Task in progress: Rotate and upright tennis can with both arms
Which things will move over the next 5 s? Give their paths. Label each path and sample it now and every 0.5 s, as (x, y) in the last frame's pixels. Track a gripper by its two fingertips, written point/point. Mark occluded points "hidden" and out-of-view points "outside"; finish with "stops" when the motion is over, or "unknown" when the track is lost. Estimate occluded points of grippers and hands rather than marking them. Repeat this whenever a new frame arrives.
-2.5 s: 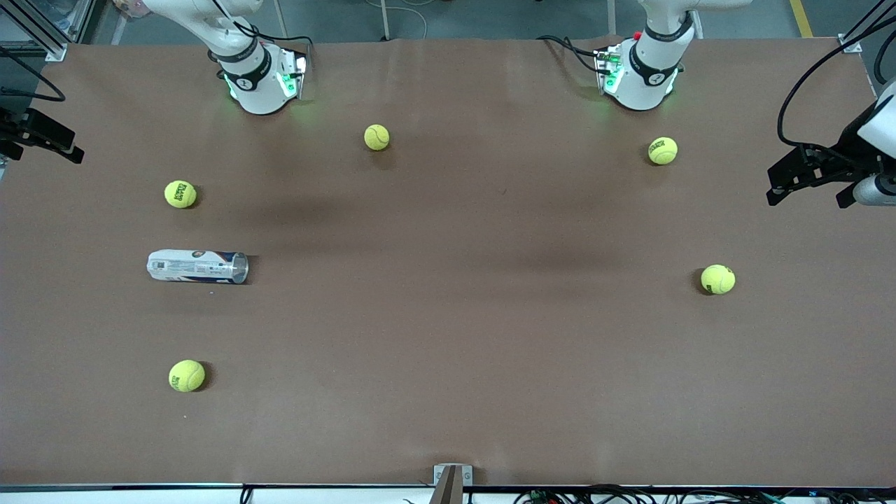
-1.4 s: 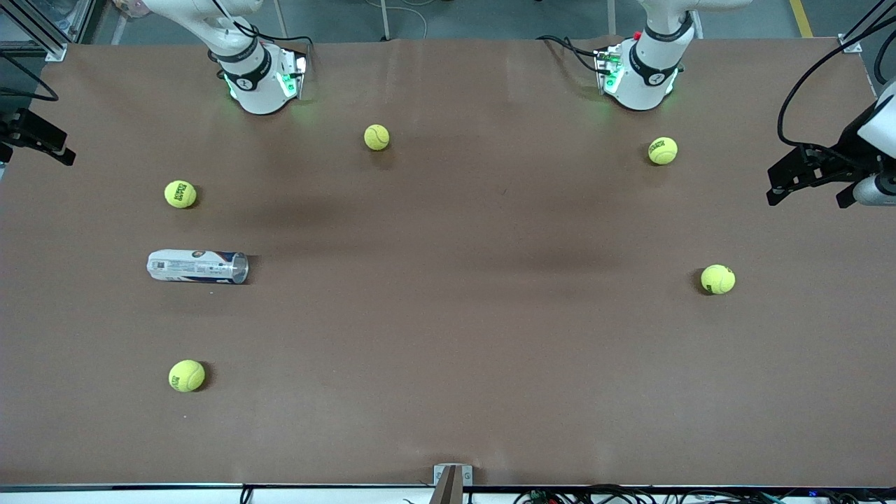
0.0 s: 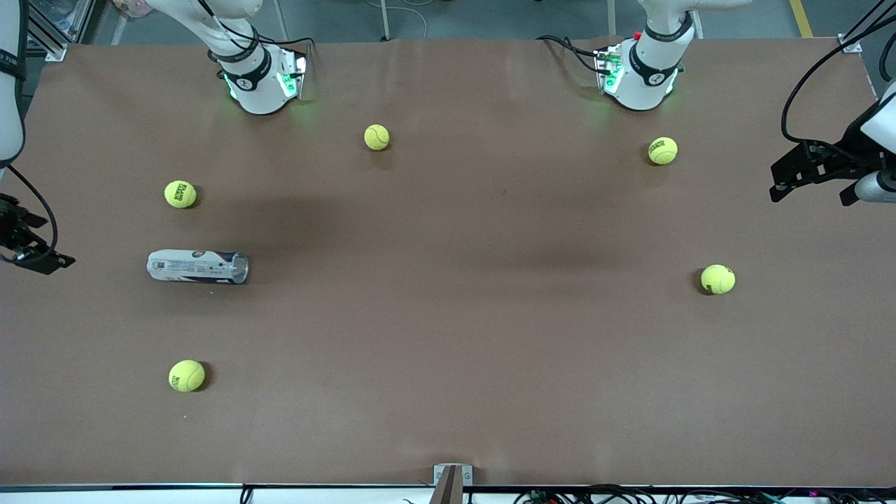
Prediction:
clear tennis ball can with white and blue label: (197, 266) (197, 266) (197, 266) (197, 266) (197, 266) (203, 263) (210, 260) (225, 257) (305, 255) (384, 253) (453, 263)
robot's right gripper: (43, 225)/(69, 261) (115, 235)/(117, 278) (173, 250)/(170, 288) (178, 246)/(177, 282) (175, 248)/(173, 284) (179, 252)/(178, 282) (185, 250)/(186, 276) (197, 244)/(200, 272) (270, 241)/(272, 272) (358, 235)/(357, 266) (434, 251)/(435, 280)

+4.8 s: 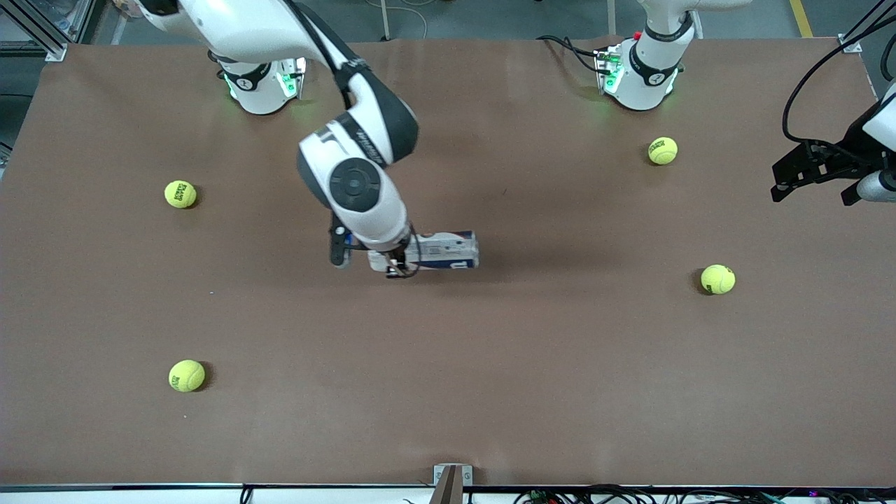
clear tennis ball can with white and blue label: (424, 252) (467, 261) (482, 256) (488, 257) stops
robot's left gripper: (776, 197)/(842, 200) (776, 197)/(842, 200) (777, 197)/(843, 200) (778, 197)/(843, 200) (778, 197)/(843, 200) (777, 198)/(842, 201) (728, 212)/(785, 213) (639, 243)/(683, 242) (585, 254)/(614, 247) (555, 256)/(569, 251) (532, 260)/(541, 258)
robot's right gripper: (402, 238)/(402, 268) (452, 252)/(455, 279) (461, 247)/(467, 271) (465, 248)/(472, 274) (464, 243)/(472, 277) (465, 235)/(473, 271) (396, 268)/(420, 301) (271, 297)/(311, 318) (136, 305)/(182, 313) (52, 289)/(102, 296) (43, 288)/(94, 296)

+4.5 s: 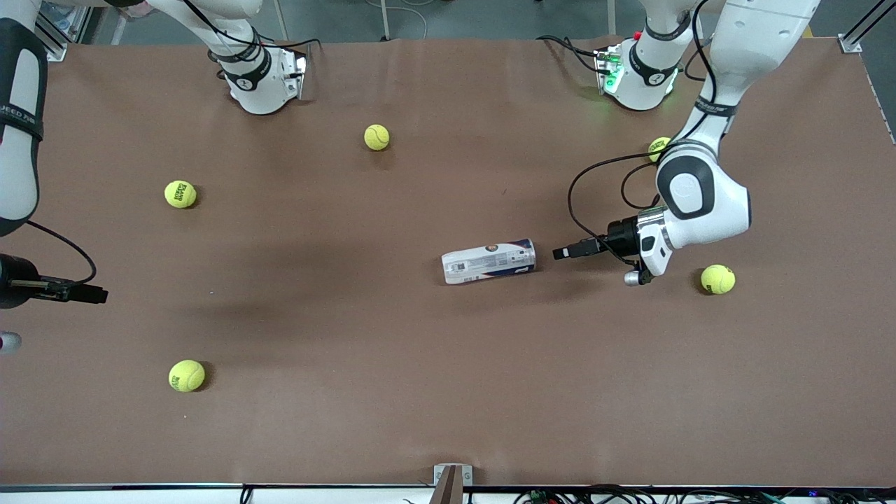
clear tennis ball can with white and blue label: (489, 262) (489, 262) (489, 262) (489, 266) (493, 266) (500, 262) (507, 253) (489, 236) (471, 224) (460, 218) (458, 221)
robot's left gripper: (555, 256)/(571, 251) (534, 260)/(542, 258) (516, 259)/(522, 260) (513, 263)/(513, 263) (514, 275)/(514, 275) (521, 264)/(522, 264) (510, 257)/(513, 256) (481, 233)/(484, 232) (453, 217)/(455, 216) (442, 217)/(444, 216) (437, 218)/(443, 217)
robot's right gripper: (53, 290)/(103, 297) (44, 288)/(95, 296) (28, 269)/(81, 273) (26, 250)/(81, 257) (29, 230)/(83, 237) (37, 196)/(90, 203) (25, 171)/(80, 178) (19, 165)/(75, 171) (19, 165)/(76, 172) (20, 165)/(76, 171) (30, 167)/(87, 171)

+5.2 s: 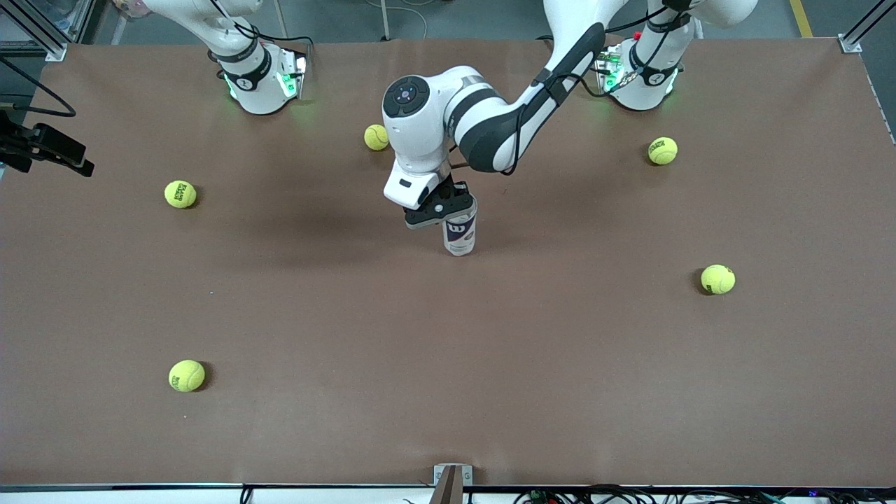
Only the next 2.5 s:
robot's left gripper: (436, 219)/(445, 217) (424, 223)/(451, 215) (458, 228)/(505, 212) (576, 250)/(630, 233) (695, 245)/(755, 233) (784, 217)/(850, 215)

